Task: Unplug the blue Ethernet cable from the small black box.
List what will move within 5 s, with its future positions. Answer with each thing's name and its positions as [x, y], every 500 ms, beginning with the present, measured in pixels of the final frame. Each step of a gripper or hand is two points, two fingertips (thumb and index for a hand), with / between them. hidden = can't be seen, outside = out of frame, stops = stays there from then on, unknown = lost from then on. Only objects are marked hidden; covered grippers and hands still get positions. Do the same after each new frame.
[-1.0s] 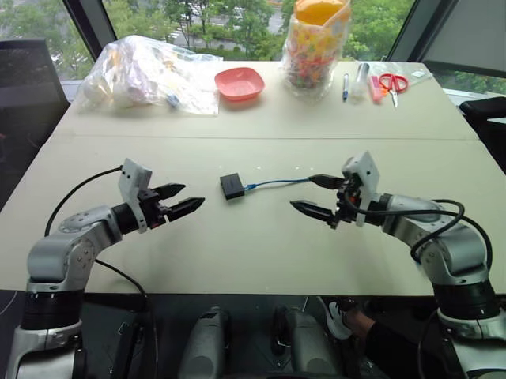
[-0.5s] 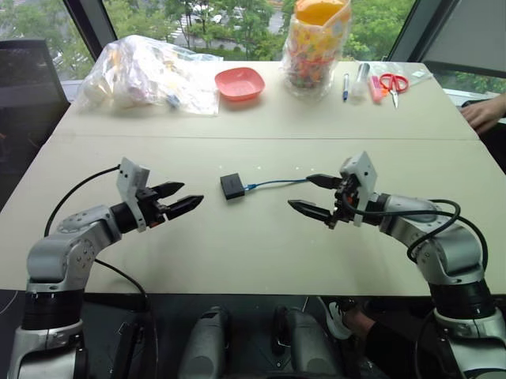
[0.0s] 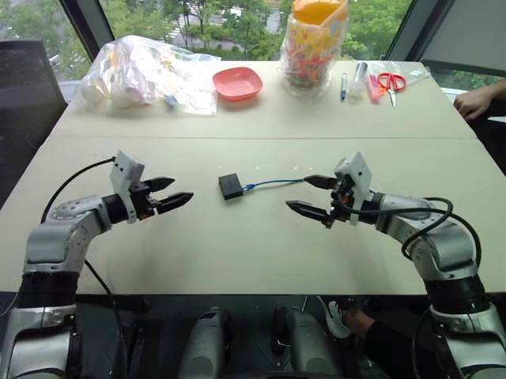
small black box: [232, 186] [225, 188] [214, 182] [237, 147] [227, 133] [230, 140] [227, 131] [236, 121] [236, 123] [237, 125] [228, 128]
blue Ethernet cable: [345, 189] [338, 189] [329, 190] [346, 174] [342, 165] [342, 169] [342, 170] [356, 156] [356, 157] [357, 158] [386, 167]
left gripper: [176, 179]/[194, 193] [189, 174]/[204, 193] [179, 188]/[198, 205] [184, 152]/[202, 159] [227, 122]/[232, 130] [233, 122]/[238, 127] [226, 112]/[232, 115] [233, 98]/[239, 101] [234, 100]/[240, 103] [235, 102]/[240, 105] [227, 107]/[233, 111]
right gripper: [304, 178]/[285, 202] [260, 164]/[250, 189] [236, 186]/[233, 191] [259, 151]/[259, 155] [252, 137]/[251, 141] [260, 143]/[256, 150] [272, 141]/[255, 151] [261, 128]/[258, 131] [259, 125]/[257, 128] [257, 122]/[255, 125] [301, 131]/[298, 135]
human hand: [466, 121]/[459, 116] [461, 116]/[455, 113] [448, 114]/[441, 110] [460, 118]/[454, 114] [459, 122]/[452, 117] [459, 120]/[452, 115] outside outside outside [458, 121]/[447, 113] [458, 121]/[447, 113]

